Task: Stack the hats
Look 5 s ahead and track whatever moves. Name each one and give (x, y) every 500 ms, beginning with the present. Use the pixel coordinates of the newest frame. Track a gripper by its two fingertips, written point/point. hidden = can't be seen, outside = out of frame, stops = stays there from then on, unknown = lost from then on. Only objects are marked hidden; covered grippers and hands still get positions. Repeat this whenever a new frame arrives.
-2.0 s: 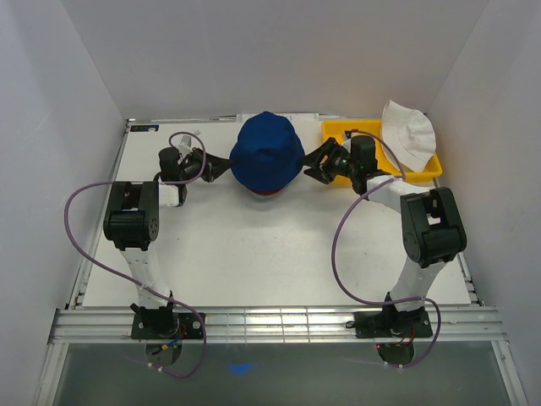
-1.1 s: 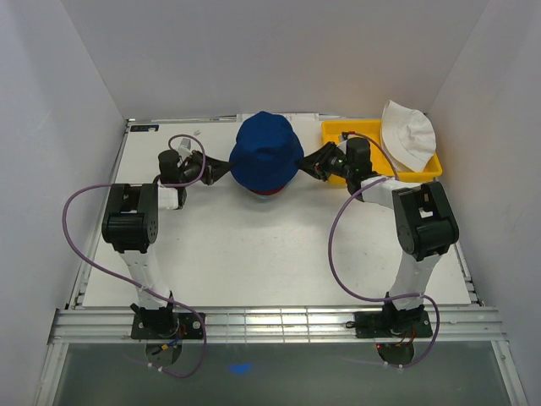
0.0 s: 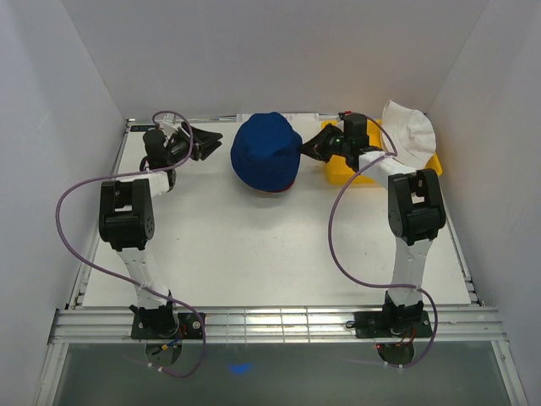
robot's left gripper: (221, 142)/(222, 135) (231, 151)/(232, 144) (236, 152)/(237, 145) (235, 155)/(237, 148) (236, 157)/(237, 150) (235, 155)/(236, 148) (235, 152)/(236, 146) (236, 148)/(236, 148) (236, 153)/(236, 153) (235, 155)/(235, 155) (234, 158)/(234, 158)

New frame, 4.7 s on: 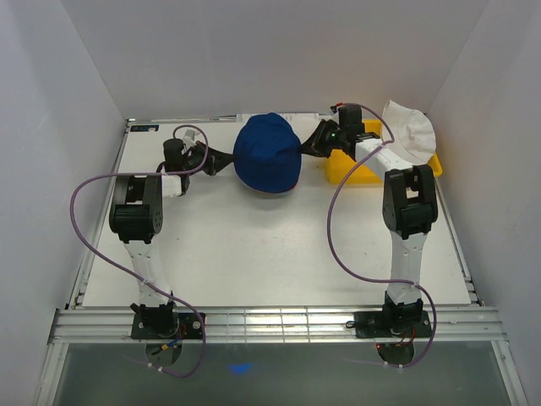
robot's left gripper: (234, 157)/(234, 157) (233, 157)/(233, 157) (233, 155)/(233, 155) (232, 154)/(232, 153) (222, 154)/(225, 147) (215, 140)/(219, 133) (245, 118)/(249, 114) (257, 128)/(260, 124) (255, 121)/(259, 117) (241, 120)/(244, 115) (238, 139)/(241, 135)
robot's right gripper: (299, 151)/(299, 151) (296, 162)/(296, 162) (296, 164)/(296, 164) (300, 167)/(303, 168) (303, 155)/(309, 158) (306, 110)/(311, 113) (268, 110)/(272, 112) (264, 117)/(266, 120) (270, 112)/(273, 115) (359, 89)/(365, 94) (405, 133)/(418, 142)

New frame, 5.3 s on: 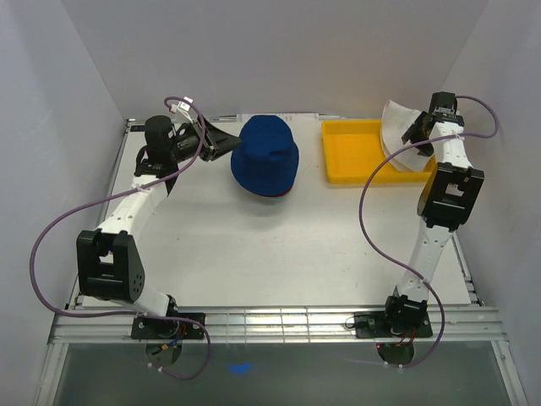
white bucket hat: (408, 136) (407, 136) (404, 137) (399, 133) (393, 113) (368, 99) (325, 89) (275, 87) (263, 112) (263, 117) (262, 124)
robot's left gripper: (238, 144)/(241, 140) (238, 144)/(241, 139) (239, 144)/(242, 140) (240, 145)/(243, 141) (242, 141)/(244, 138) (256, 125)/(258, 119) (260, 121)/(261, 113) (237, 120)/(237, 111) (231, 133)/(231, 124) (231, 147)/(232, 137) (231, 147)/(231, 137)
robot's right gripper: (406, 144)/(419, 153) (410, 139)/(422, 148) (410, 147)/(416, 151) (408, 146)/(408, 146) (408, 108)/(408, 108) (388, 90)/(388, 90) (332, 75)/(332, 75) (281, 79)/(281, 79) (265, 112)/(265, 112) (266, 116)/(266, 116) (262, 128)/(262, 128)

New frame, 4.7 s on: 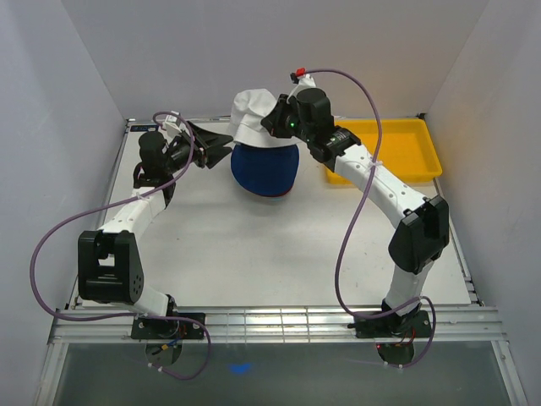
white bucket hat: (262, 121) (262, 128) (262, 133) (262, 137) (263, 140) stops
robot's left gripper: (231, 148)/(232, 137) (233, 150)/(234, 140) (234, 156)/(235, 146) (234, 163)/(236, 153) (229, 163)/(231, 151) (229, 157)/(230, 145) (230, 151)/(230, 141) (230, 148)/(230, 141) (231, 150)/(231, 144) stops
robot's right gripper: (263, 121)/(263, 121) (262, 130)/(262, 130) (262, 138)/(262, 138) (263, 144)/(263, 144) (262, 149)/(262, 149) (265, 153)/(265, 153) (267, 142)/(269, 142) (286, 143)/(291, 146) (296, 149)/(304, 158) (296, 150)/(301, 160) (299, 150)/(300, 155)

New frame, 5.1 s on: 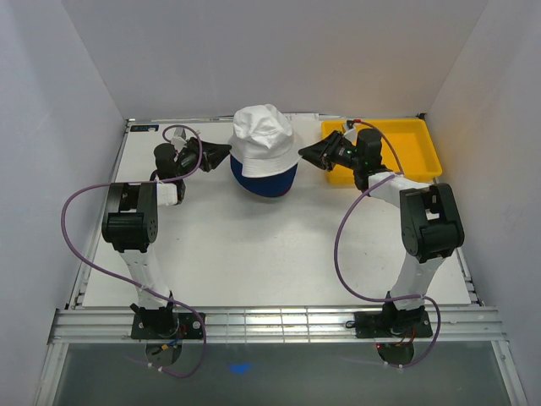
white bucket hat: (265, 142) (265, 144) (266, 147) (264, 149) (262, 150) stops
robot's left gripper: (231, 149)/(231, 146) (231, 148)/(231, 148) (230, 153)/(230, 153) (227, 153)/(227, 153) (227, 151)/(227, 151) (225, 150)/(225, 150) (224, 151)/(224, 151) (224, 142)/(224, 141) (211, 147)/(215, 139) (213, 166)/(216, 156) (217, 176)/(220, 164)
robot's right gripper: (299, 151)/(300, 153) (299, 153)/(299, 153) (303, 156)/(303, 156) (300, 154)/(300, 154) (293, 161)/(293, 161) (294, 163)/(294, 163) (294, 163)/(294, 163) (284, 174)/(284, 174) (282, 181)/(287, 183) (297, 160)/(305, 164) (289, 125)/(300, 131)

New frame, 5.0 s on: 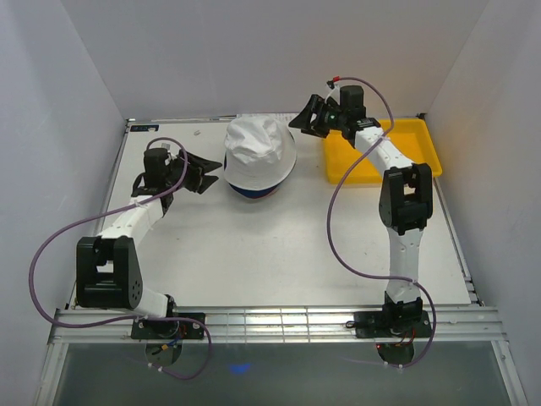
robot's left gripper: (217, 176)/(220, 164) (222, 178)/(225, 166) (223, 179)/(227, 167) (224, 182)/(227, 170) (225, 178)/(227, 168) (226, 173)/(226, 173) (227, 174)/(227, 174) (223, 168)/(223, 168) stops
robot's right gripper: (289, 125)/(300, 131) (286, 114)/(295, 121) (280, 116)/(289, 123) (276, 123)/(283, 129) (281, 132)/(284, 135) (283, 133)/(285, 135) (287, 131)/(291, 136) (290, 129)/(295, 135) (290, 131)/(293, 136) (290, 135)/(293, 140) (290, 137)/(292, 141)

